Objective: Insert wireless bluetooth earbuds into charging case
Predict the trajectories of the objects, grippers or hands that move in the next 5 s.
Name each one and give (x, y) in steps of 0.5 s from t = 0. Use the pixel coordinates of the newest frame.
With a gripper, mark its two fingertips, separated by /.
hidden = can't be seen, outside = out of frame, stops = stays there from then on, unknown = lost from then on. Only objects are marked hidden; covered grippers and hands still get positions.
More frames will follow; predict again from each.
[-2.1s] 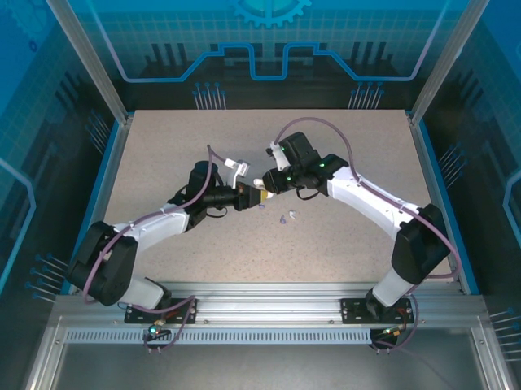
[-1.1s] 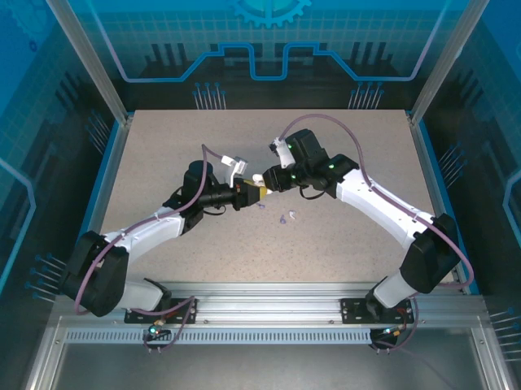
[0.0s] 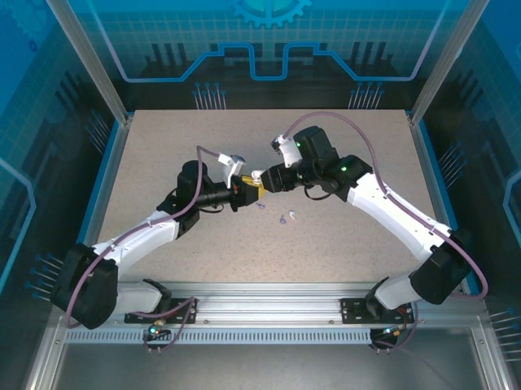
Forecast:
robot's right gripper: (263, 177)/(274, 173) (263, 179)/(275, 175) (265, 176)/(278, 171) (270, 169)/(276, 165) (264, 176)/(274, 171) (263, 180)/(273, 175) (263, 183)/(272, 178) (266, 183)/(272, 179) stops

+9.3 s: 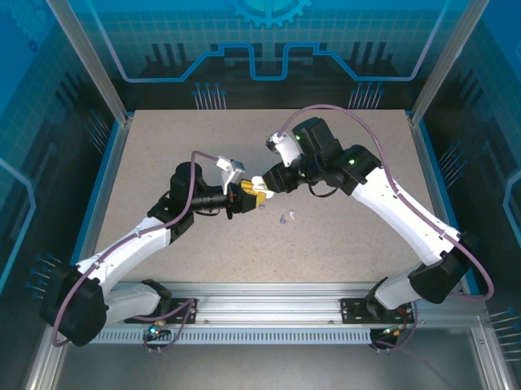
white charging case: (262, 187) (262, 186) (261, 185) (260, 184) (260, 184) (261, 185) (261, 186) (262, 186) (262, 185) (261, 184) (247, 184)
white earbud: hidden hidden hidden hidden hidden hidden hidden hidden (269, 182) (274, 182) (277, 206)
robot's left gripper: (263, 189)/(265, 194) (263, 189)/(265, 194) (262, 186)/(264, 191) (261, 186)/(264, 190) (262, 186)/(264, 191) (262, 187)/(265, 192) (262, 189)/(264, 193) (262, 188)/(264, 192) (262, 187)/(265, 192) (261, 186)/(264, 191) (246, 186)/(250, 190)
robot's right gripper: (265, 177)/(272, 173) (262, 179)/(268, 175) (262, 185)/(268, 181) (268, 182)/(274, 178) (266, 183)/(273, 179) (267, 181)/(272, 178) (266, 181)/(271, 179) (271, 179)/(274, 178) (272, 181)/(274, 180) (277, 179)/(279, 178) (280, 205)/(282, 204)

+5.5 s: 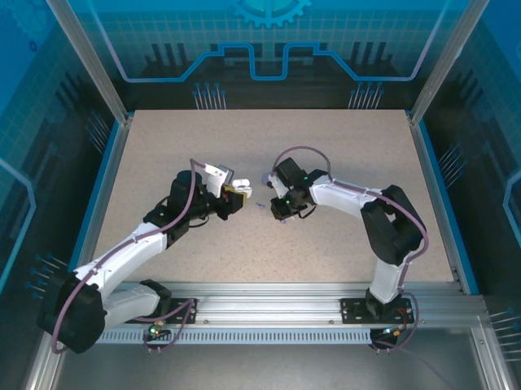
white charging case: (242, 188) (241, 187) (239, 187) (232, 184) (231, 182) (236, 183) (240, 184) (245, 185) (258, 183) (264, 179) (267, 176)
white earbud: hidden hidden (278, 215) (279, 216) (279, 217) (279, 203) (279, 190) (278, 176) (275, 173) stops
robot's left gripper: (241, 191)/(245, 193) (240, 190)/(244, 193) (239, 190)/(243, 192) (232, 187)/(236, 189) (231, 186)/(235, 188) (231, 186)/(235, 188) (234, 188)/(238, 191) (246, 188)/(249, 191) (260, 185)/(261, 189) (266, 180)/(266, 185) (268, 179)/(268, 184)
robot's right gripper: (277, 212)/(279, 212) (272, 210)/(282, 207) (271, 205)/(281, 201) (270, 210)/(282, 205) (270, 217)/(282, 211) (271, 214)/(277, 211) (276, 200)/(282, 198) (281, 172)/(286, 172) (276, 160)/(279, 158) stops

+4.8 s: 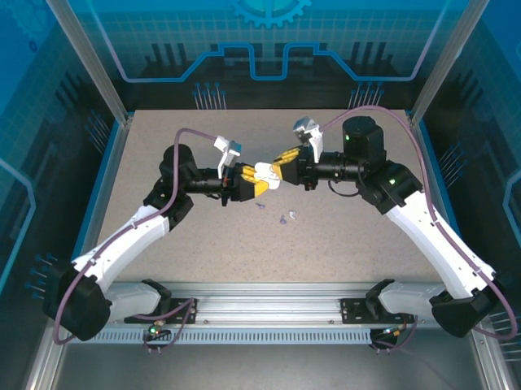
robot's right gripper: (274, 163)/(276, 160) (277, 164)/(280, 160) (280, 166)/(283, 162) (275, 170)/(279, 164) (275, 169)/(280, 163) (275, 167)/(280, 162) (272, 165)/(278, 160) (271, 163)/(276, 159) (273, 160)/(276, 158) (280, 160)/(282, 158) (286, 160)/(288, 158)

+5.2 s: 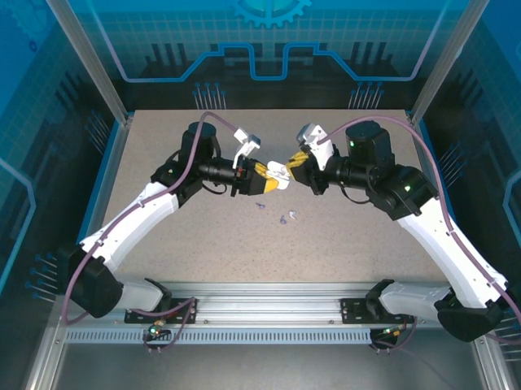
white earbud: (287, 172) (286, 174) (285, 176) (284, 177) (278, 176) hidden (278, 173) stops
robot's right gripper: (290, 162)/(292, 159) (290, 165)/(292, 162) (289, 167)/(291, 165) (288, 170)/(290, 167) (281, 172)/(284, 168) (272, 172)/(281, 159) (279, 164)/(294, 149) (284, 164)/(298, 151) (279, 168)/(294, 155) (284, 165)/(301, 153) (286, 165)/(302, 153)

